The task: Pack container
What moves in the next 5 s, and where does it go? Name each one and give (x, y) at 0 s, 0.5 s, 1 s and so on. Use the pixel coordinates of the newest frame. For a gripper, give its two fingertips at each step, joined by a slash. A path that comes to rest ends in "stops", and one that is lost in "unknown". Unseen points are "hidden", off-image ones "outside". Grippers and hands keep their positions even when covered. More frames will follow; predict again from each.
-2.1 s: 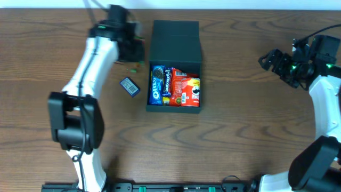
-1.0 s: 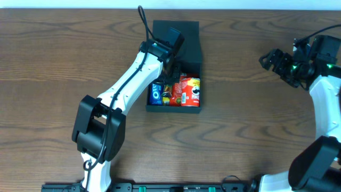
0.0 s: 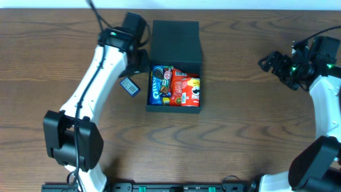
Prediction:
small blue pack with barcode: (129, 86) (129, 86) (129, 86) (129, 86) (130, 87) (131, 83) (135, 58) (168, 75) (175, 88) stops
robot's left gripper: (129, 71)/(145, 67) (120, 86)/(135, 78) (122, 89)/(136, 80) (124, 91)/(138, 82) (127, 91)/(136, 85) (128, 90)/(136, 86) (131, 56)/(141, 55) (167, 72)/(176, 74) (174, 86)/(183, 88) (171, 84)/(185, 86) (143, 43)/(143, 43)
robot's right gripper: (260, 62)/(279, 75) (260, 62)/(279, 75) (260, 63)/(278, 77) (259, 63)/(278, 77) (259, 63)/(278, 77) (259, 63)/(278, 77) (260, 63)/(278, 76) (261, 58)/(280, 71) (261, 59)/(280, 72) (260, 60)/(279, 73) (257, 64)/(257, 64)

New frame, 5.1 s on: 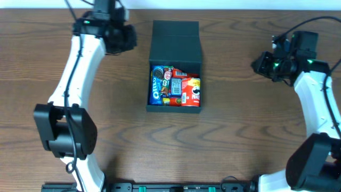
dark green box with hinged lid: (174, 67) (174, 67) (174, 68) (174, 68) (174, 68) (174, 68) (174, 64) (175, 58) (176, 63) (177, 69) (176, 79)
robot's left gripper: (135, 42)/(136, 42) (130, 36)/(131, 36) (143, 41)/(143, 41) (152, 47)/(152, 47) (131, 44)/(131, 44) (150, 52)/(150, 52) (150, 46)/(150, 46) (156, 40)/(156, 39) (155, 30)/(156, 30) (158, 48)/(158, 48) (149, 49)/(150, 49)
robot's right gripper: (253, 64)/(254, 65) (232, 50)/(232, 50) (213, 48)/(213, 48) (201, 54)/(201, 54) (200, 56)/(200, 56) (196, 60)/(196, 60) (193, 46)/(193, 46) (192, 35)/(192, 35) (194, 29)/(194, 29) (189, 31)/(189, 31) (187, 31)/(187, 31)

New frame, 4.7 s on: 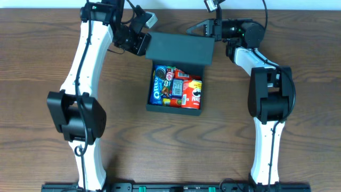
dark green box with hinged lid: (177, 72) (176, 85) (175, 88) (175, 89) (175, 89) (175, 89) (175, 90) (175, 91) (175, 90) stops
robot's left gripper: (154, 50)/(154, 51) (148, 49)/(149, 49) (148, 49)/(149, 49) (162, 54)/(162, 54) (166, 55)/(166, 56) (190, 84)/(190, 84) (188, 97)/(188, 97) stops
robot's right gripper: (187, 31)/(187, 31) (187, 31)/(187, 31) (193, 27)/(193, 27) (210, 23)/(210, 23) (222, 11)/(222, 11) outside (282, 26)/(282, 26) (260, 97)/(260, 97) (211, 131)/(211, 131) (196, 125)/(196, 125) (193, 117)/(193, 117)

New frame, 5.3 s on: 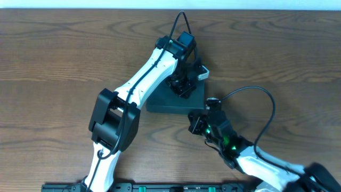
robot's left gripper: (189, 97)/(189, 97) (188, 97)/(189, 97) (170, 70)/(171, 71) (186, 98)/(186, 98) (188, 100)/(188, 100) (188, 101)/(188, 101) (188, 101)/(188, 101) (184, 98)/(184, 98) (147, 68)/(148, 69) (126, 54)/(147, 69) (116, 55)/(140, 69)
robot's right gripper: (190, 115)/(190, 115) (200, 115)/(200, 115) (216, 106)/(216, 106) (213, 122)/(213, 122) (192, 126)/(192, 126) (186, 116)/(186, 116) (180, 109)/(180, 109) (177, 108)/(177, 108) (199, 103)/(199, 103) (198, 106)/(220, 100) (197, 119)/(221, 115)

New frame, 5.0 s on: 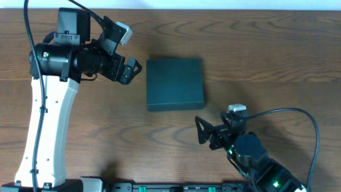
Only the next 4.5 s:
robot's left gripper: (116, 55)/(140, 69) (108, 56)/(134, 68) (89, 101)/(118, 102) (96, 123)/(122, 123) stops
robot's right gripper: (197, 119)/(221, 115) (204, 135)/(229, 132) (204, 136)/(229, 132) (204, 136)/(229, 132) (204, 136)/(229, 132) (204, 136)/(229, 132) (204, 136)/(229, 132) (221, 129)/(245, 131) (222, 127)/(248, 124) (222, 127)/(248, 124)

